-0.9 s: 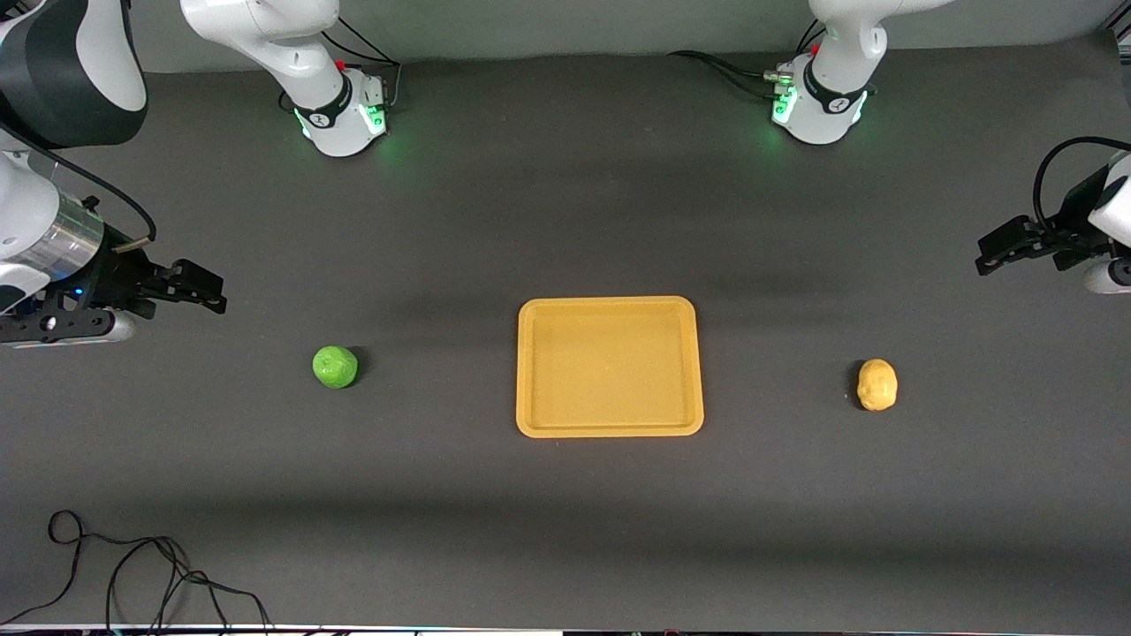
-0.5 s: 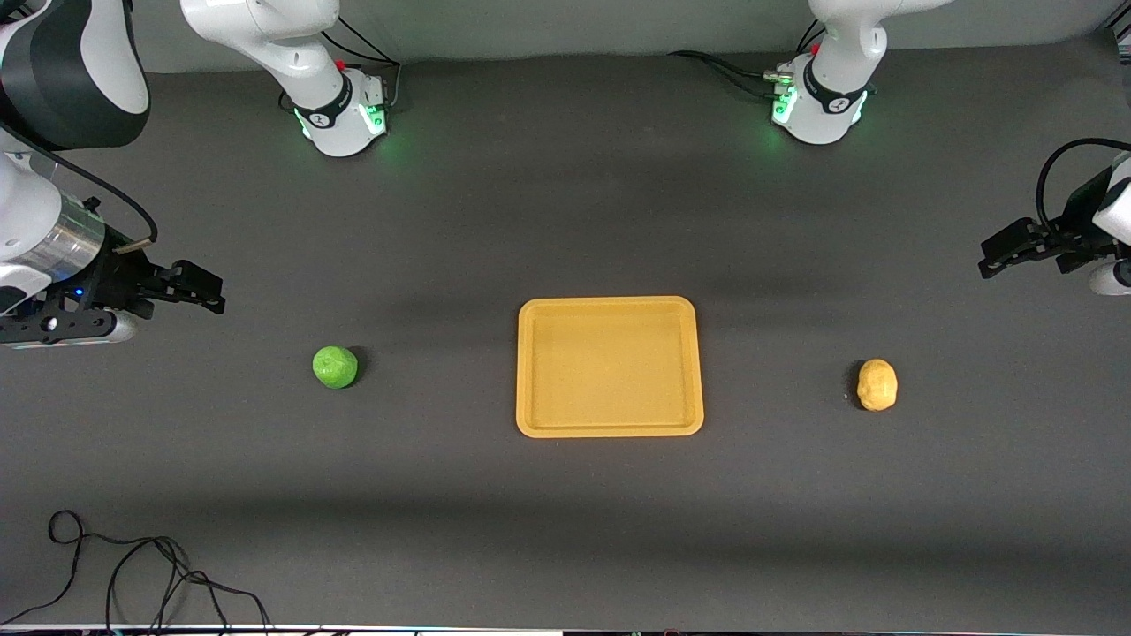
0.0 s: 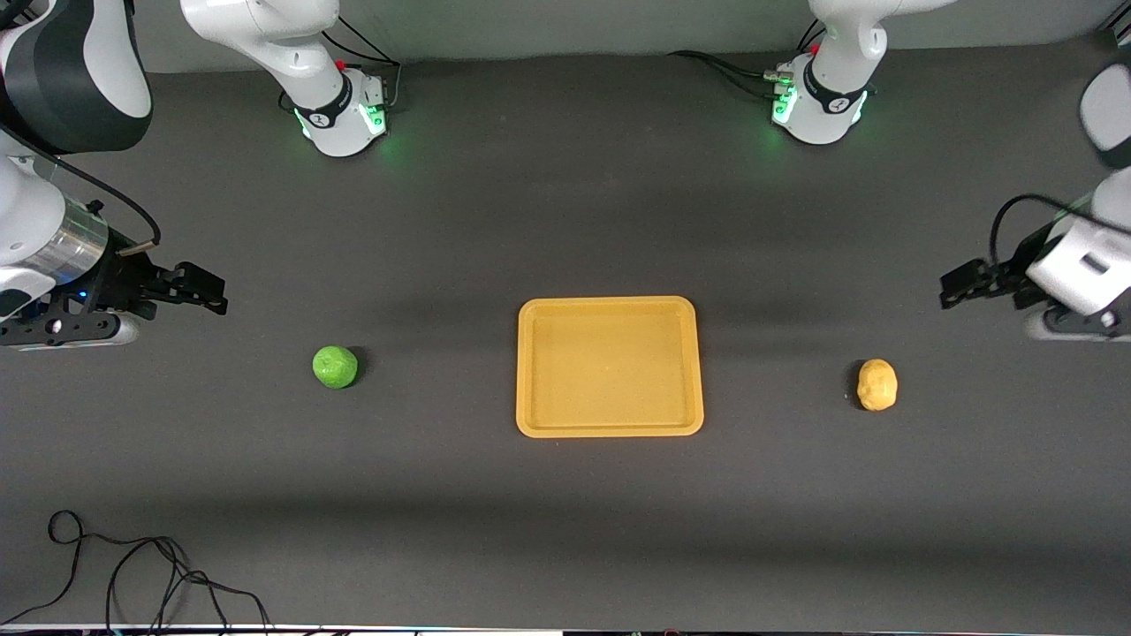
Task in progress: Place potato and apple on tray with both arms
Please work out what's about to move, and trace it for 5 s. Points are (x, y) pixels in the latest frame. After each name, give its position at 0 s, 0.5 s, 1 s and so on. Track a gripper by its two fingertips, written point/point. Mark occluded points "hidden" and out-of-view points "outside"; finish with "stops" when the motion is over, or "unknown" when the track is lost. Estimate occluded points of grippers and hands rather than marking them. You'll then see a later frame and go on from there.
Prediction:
yellow potato: (877, 383) (877, 383) (877, 383) (876, 379) (857, 368) (765, 330) hidden hidden (672, 332) stops
green apple: (334, 366) (334, 366) (334, 366) (334, 366) (334, 366) (333, 366) (327, 367) (285, 343) (364, 331) (471, 348) (549, 355)
robot's left gripper: (942, 306)/(1010, 306) (894, 384)/(951, 386) (869, 392)/(919, 393) (860, 386)/(895, 386) (860, 369)/(892, 369) (729, 329)/(761, 326) (662, 331)/(690, 328) (654, 341)/(695, 335) (736, 339)/(792, 332) (888, 287)/(956, 284) (954, 275)/(1023, 272)
robot's right gripper: (157, 313)/(223, 309) (166, 313)/(230, 309) (215, 336)/(273, 331) (264, 355)/(315, 351) (301, 356)/(347, 352) (310, 369)/(353, 366) (314, 373)/(348, 371) (266, 345)/(306, 342) (336, 335)/(377, 328) (456, 348)/(495, 350) (531, 351)/(566, 359)

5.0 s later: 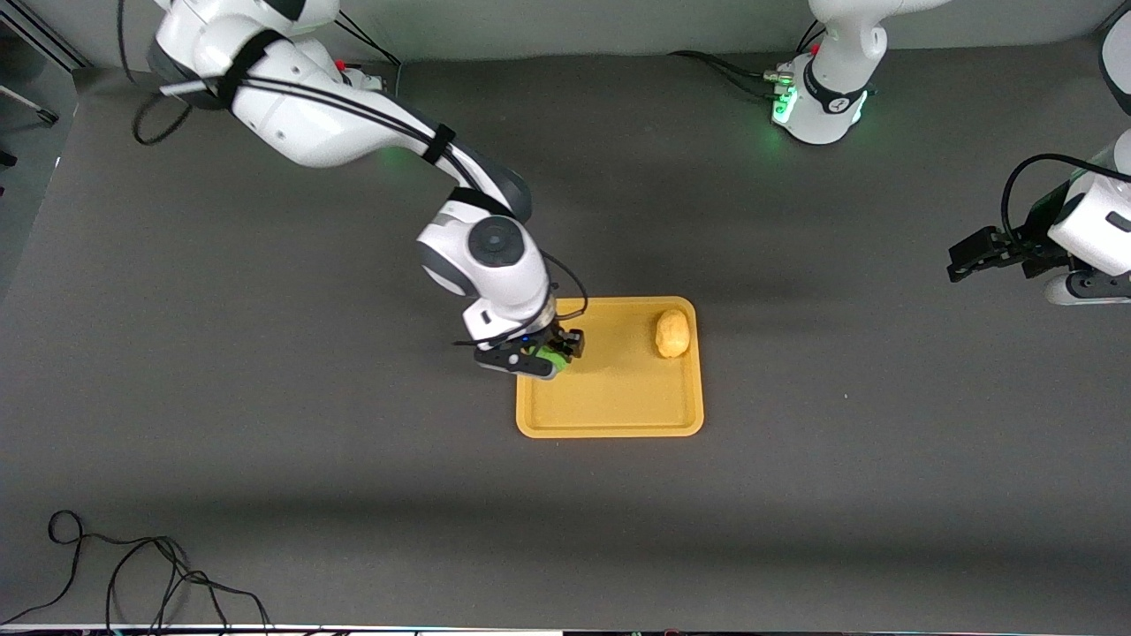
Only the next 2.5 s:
green apple: (551, 355) (571, 361) (579, 362) stops
robot's left gripper: (954, 275)/(1023, 272) (951, 274)/(1020, 272) (948, 274)/(1016, 272) (949, 276)/(1018, 274) (959, 250)/(1034, 248) (960, 243)/(1035, 241)
robot's right gripper: (532, 351)/(567, 359) (551, 360)/(584, 369) (561, 360)/(593, 369) (563, 353)/(606, 365) (488, 336)/(542, 341) (292, 352)/(353, 346)

